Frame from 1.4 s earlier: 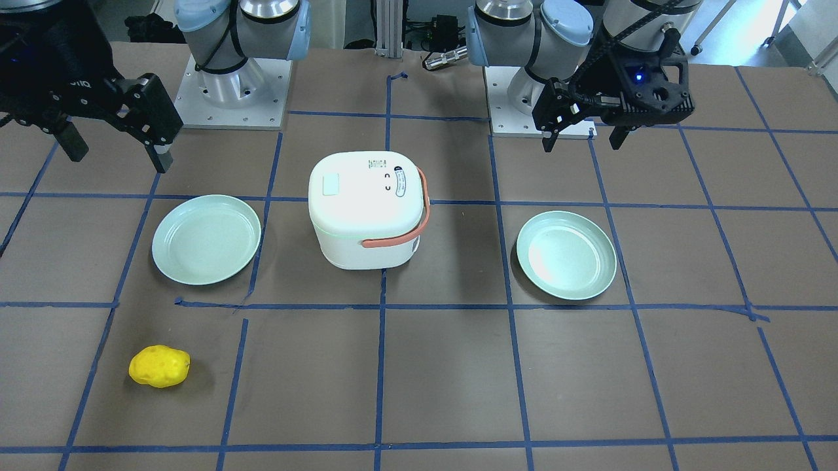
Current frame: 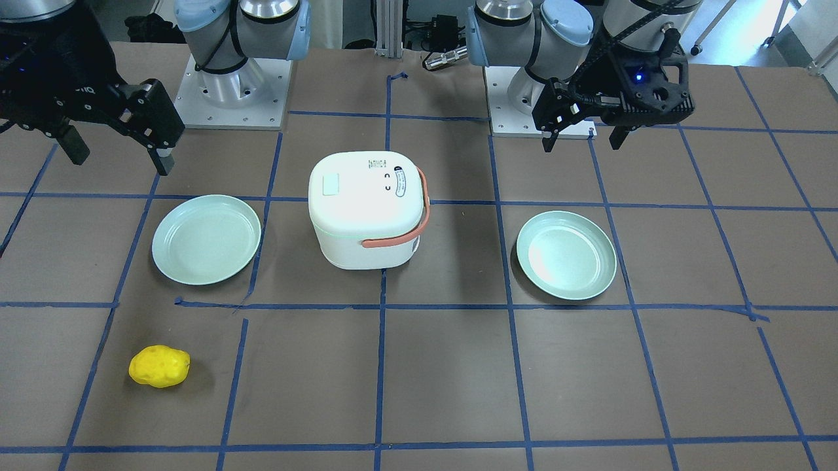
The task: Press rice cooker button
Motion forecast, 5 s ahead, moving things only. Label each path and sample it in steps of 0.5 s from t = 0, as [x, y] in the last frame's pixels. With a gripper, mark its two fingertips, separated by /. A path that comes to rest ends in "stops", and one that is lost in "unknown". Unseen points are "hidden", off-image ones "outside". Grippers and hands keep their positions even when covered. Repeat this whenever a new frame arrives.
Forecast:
robot's right gripper: [165, 171]/[87, 162] [174, 172]/[98, 165] [262, 162]/[242, 163] [307, 166]/[307, 166] [318, 183]/[318, 183] [330, 190]/[330, 190] [331, 190]/[331, 190] [331, 191]/[326, 191] [318, 186]/[261, 186] [219, 179]/[148, 170] [192, 176]/[121, 165]

